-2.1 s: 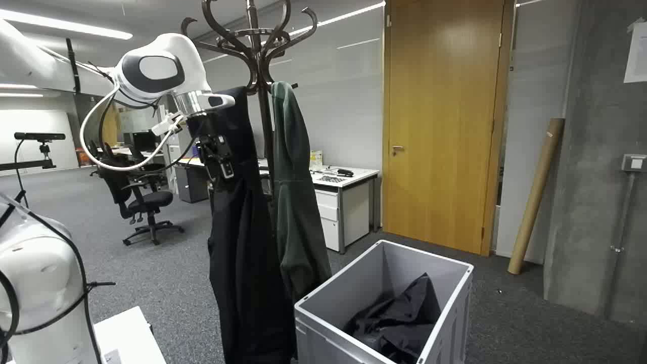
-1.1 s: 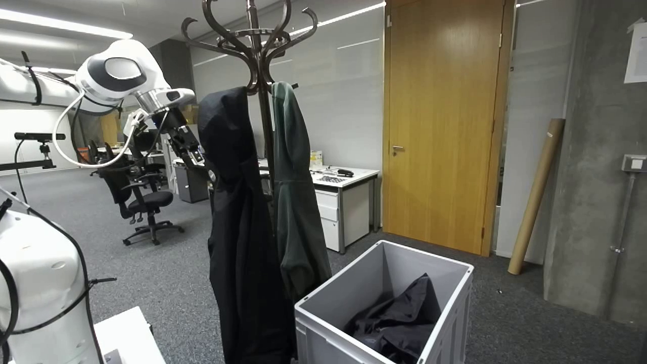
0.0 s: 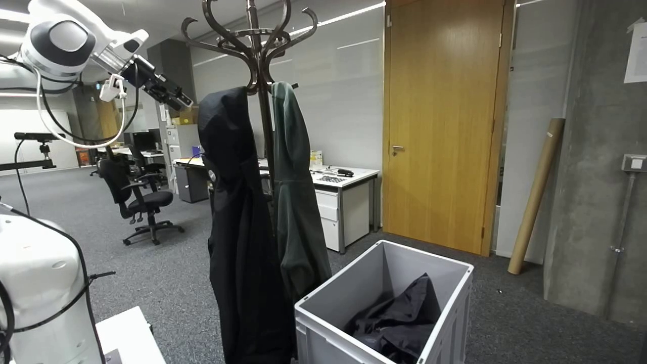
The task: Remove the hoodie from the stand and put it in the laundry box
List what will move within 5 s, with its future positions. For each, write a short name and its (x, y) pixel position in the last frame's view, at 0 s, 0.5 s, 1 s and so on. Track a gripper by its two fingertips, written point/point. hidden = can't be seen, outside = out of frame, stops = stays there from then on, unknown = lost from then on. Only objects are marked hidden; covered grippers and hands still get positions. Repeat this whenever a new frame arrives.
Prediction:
gripper: (192, 104)/(181, 109) (205, 99)/(192, 103) stops

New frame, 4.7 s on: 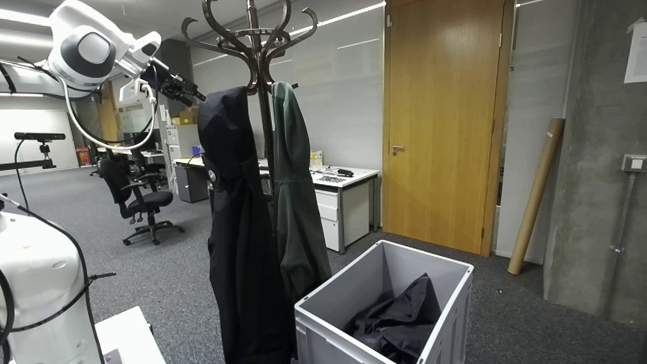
gripper: (206, 100)/(193, 104) (206, 100)/(193, 104) (206, 100)/(193, 104) (206, 100)/(193, 104) (206, 100)/(193, 104) (206, 100)/(193, 104) (206, 100)/(193, 104) (204, 100)/(190, 104) (205, 93)/(190, 97) (216, 90)/(201, 93) (227, 95)/(209, 95)

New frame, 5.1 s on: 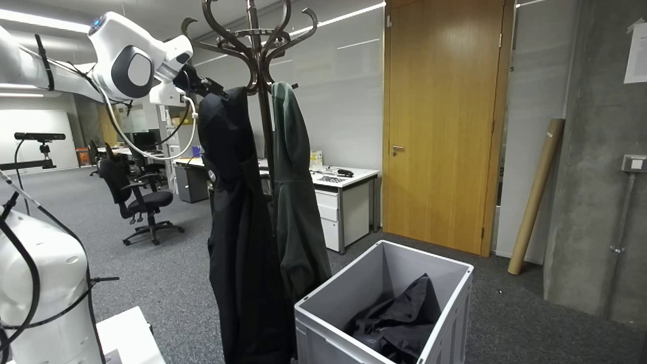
black hoodie: (245, 239) (244, 239) (240, 239) (229, 238) (218, 236) (224, 232) (240, 236) (245, 239) (246, 242) (257, 243) (283, 243)
gripper: (228, 97)/(210, 96) (227, 101)/(216, 100) (219, 93)/(218, 93) (215, 95)/(214, 95) (209, 91)/(209, 91) (215, 82)/(215, 82) (235, 99)/(235, 99) (242, 104)/(242, 104) (242, 104)/(242, 104) (255, 116)/(255, 116) (289, 108)/(288, 108)

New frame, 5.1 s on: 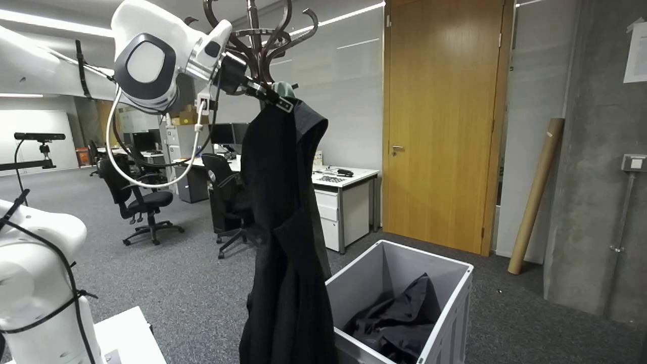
black hoodie: (286, 243) (304, 241) (320, 244) (334, 249) (327, 281) (319, 312) (313, 336) hidden hidden hidden hidden
gripper: (292, 107)/(291, 107) (315, 94)/(315, 94) (350, 70)/(349, 69) (361, 97)/(360, 97) (369, 115)/(368, 115) (377, 114)/(371, 111) (378, 97)/(365, 94) (367, 73)/(354, 70) (342, 31)/(335, 34) (314, 21)/(316, 36) (284, 57)/(288, 69)

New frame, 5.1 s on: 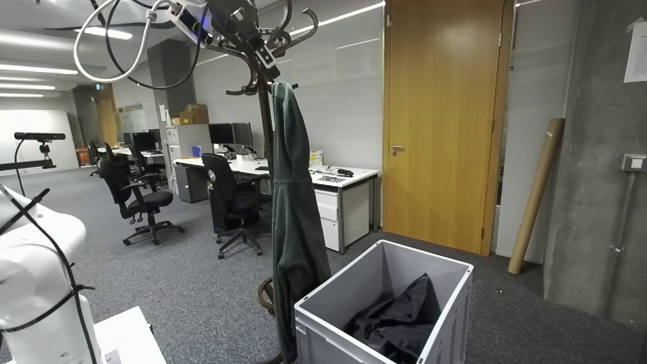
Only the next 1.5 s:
gripper: (275, 64)/(279, 75) (264, 82)/(265, 92) (267, 119)/(267, 120) (267, 127)/(267, 127)

